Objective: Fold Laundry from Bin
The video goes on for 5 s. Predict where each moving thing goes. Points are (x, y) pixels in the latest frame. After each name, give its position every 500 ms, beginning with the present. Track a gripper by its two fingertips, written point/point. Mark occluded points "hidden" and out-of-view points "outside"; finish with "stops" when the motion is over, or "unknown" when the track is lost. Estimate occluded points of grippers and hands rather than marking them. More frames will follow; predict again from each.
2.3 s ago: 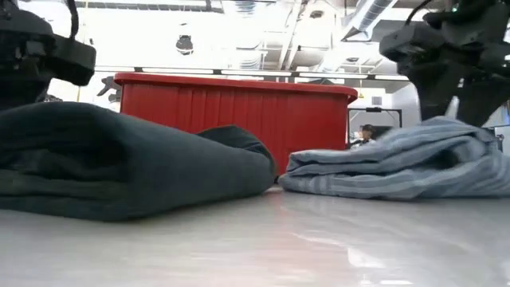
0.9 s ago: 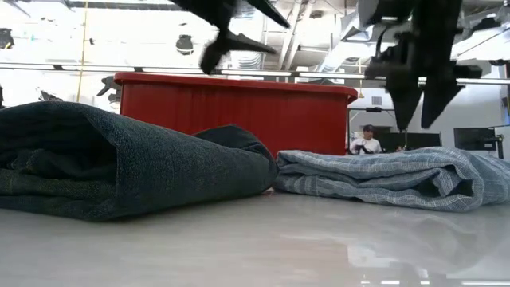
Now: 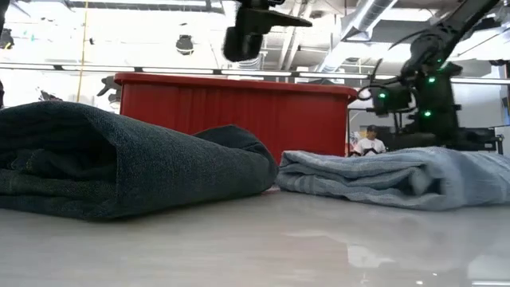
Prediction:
light blue striped garment: (402, 177) (402, 177) (402, 177) (401, 177) (401, 177) (389, 176) (382, 175) (383, 176) (385, 176) (381, 176) (382, 169)
dark blue folded jeans: (120, 161) (120, 161) (120, 161) (113, 161) stops
robot's left gripper: (312, 17)/outside (291, 71)/(311, 41) (322, 120)/(346, 88) (288, 171)/(327, 134) (272, 192)/(319, 156) (273, 189)/(309, 162) (282, 181)/(297, 170) (285, 180)/(303, 166) (261, 197)/(304, 169) (269, 191)/(288, 179) (309, 162)/(310, 162)
robot's right gripper: (457, 196)/(477, 193) (472, 205)/(507, 202) (471, 205)/(503, 202) (467, 205)/(498, 202) (464, 205)/(496, 202) (445, 204)/(478, 204) (429, 199)/(456, 203) (414, 155)/(442, 166) (429, 193)/(460, 197) (434, 209)/(441, 210) (415, 171)/(418, 173)

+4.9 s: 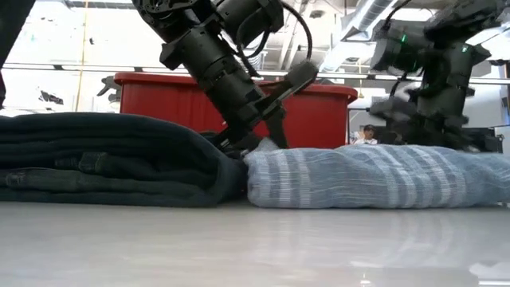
light blue striped garment: (379, 175) (390, 142) (335, 70) (227, 53) (149, 77) (124, 107) (120, 110) (119, 112) stops
robot's left gripper: (298, 172)/(298, 172) (351, 107)/(351, 107) (321, 37)/(321, 36) (206, 16)/(206, 16) (115, 48)/(115, 48) (46, 129)/(48, 129) (53, 119)/(61, 117) (67, 113)/(74, 110) (49, 116)/(54, 114) (42, 91)/(55, 82) (119, 21)/outside
robot's right gripper: (423, 187)/(426, 188) (403, 121)/(405, 123) (350, 46)/(352, 48) (260, 11)/(261, 14) (210, 49)/(212, 52) (210, 107)/(220, 117) (223, 77)/(251, 102) (192, 14)/(213, 47) (168, 129)/(198, 154) (170, 131)/(200, 157) (189, 60)/(212, 87)

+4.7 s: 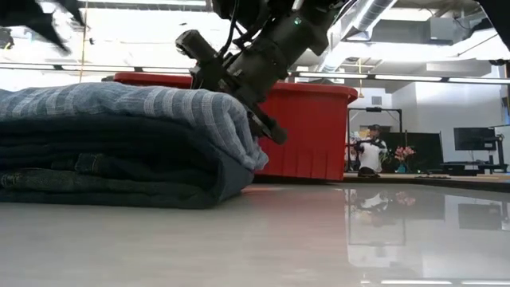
light blue striped garment: (120, 115) (120, 115) (119, 115) (116, 114) (116, 115) (117, 118) (123, 121) (146, 116) (192, 111) (239, 107) (240, 107)
dark blue folded jeans: (108, 161) (108, 161) (108, 161) (108, 161) (108, 161) (109, 162) (114, 164) (135, 163) (178, 165) (222, 168) (222, 168)
robot's left gripper: (71, 55)/(87, 36) (121, 48)/(128, 22) (115, 108)/(125, 91) (97, 156)/(110, 143) (105, 150)/(118, 135) (107, 148)/(120, 131) (107, 148)/(120, 132) (131, 140)/(143, 121) (217, 122)/(230, 101) (208, 57)/(216, 32) (125, 30)/(131, 1)
robot's right gripper: (173, 123)/(201, 148) (194, 57)/(216, 82) (189, 109)/(213, 128) (187, 151)/(211, 169) (189, 60)/(208, 84) (117, 86)/(149, 110) (128, 99)/(159, 120) outside outside outside outside

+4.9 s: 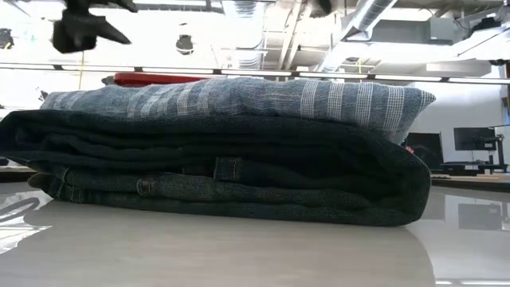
light blue striped garment: (239, 107) (245, 108) (360, 120) (391, 121) (386, 120) (386, 120) (386, 120) (400, 117) (422, 113) (426, 112) (421, 117)
dark blue folded jeans: (222, 168) (222, 168) (345, 170) (393, 169) (392, 168) (392, 168) (392, 168) (403, 170) (423, 172) (426, 173) (420, 172)
robot's left gripper: (131, 42)/(138, 15) (106, 14)/outside (107, 30)/(109, 2) (114, 34)/(117, 8) (117, 48)/(121, 25) (134, 62)/(140, 40) (179, 136)/(180, 136) (261, 182)/(261, 182) outside (291, 82)/(291, 82) (282, 160)/(282, 160)
robot's right gripper: outside (137, 130)/(138, 130) (286, 201)/(287, 201) (298, 67)/(298, 67) (293, 83)/(293, 84) (350, 78)/(350, 78) outside outside outside outside outside

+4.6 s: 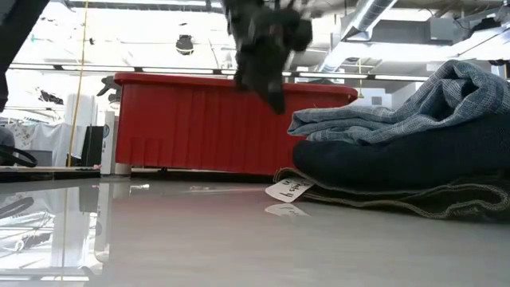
light blue striped garment: (426, 112) (420, 118) (413, 125) (406, 132) (416, 131) (425, 130) (434, 129) (434, 129) (446, 124) (445, 129) (448, 134)
dark blue folded jeans: (426, 173) (418, 172) (410, 171) (402, 170) (416, 170) (429, 171) (442, 171) stops
robot's left gripper: (281, 109)/(281, 109) (286, 164)/(286, 164) (295, 165)/(295, 165) (316, 145)/(316, 145) (366, 170)/(366, 170) outside (349, 63)/(349, 63) outside outside outside outside
robot's right gripper: outside outside outside outside outside outside outside outside outside outside (434, 166)/(435, 165)

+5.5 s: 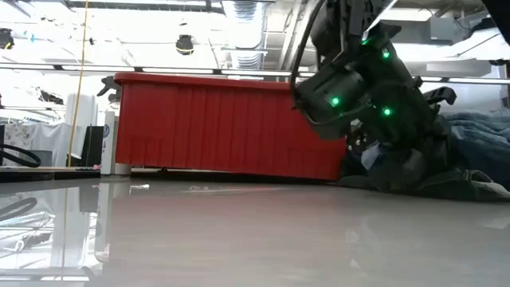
light blue striped garment: (450, 139) (437, 143) stops
dark blue folded jeans: (446, 172) (434, 171) stops
robot's right gripper: (452, 181)/(453, 181) (412, 181)/(412, 181) (361, 116)/(363, 115) (343, 67)/(343, 67) (373, 108)/(373, 108) (337, 111)/(337, 111) (357, 103)/(357, 103) (337, 109)/(337, 109) (341, 113)/(341, 113) (335, 112)/(335, 112) (349, 88)/(350, 89)

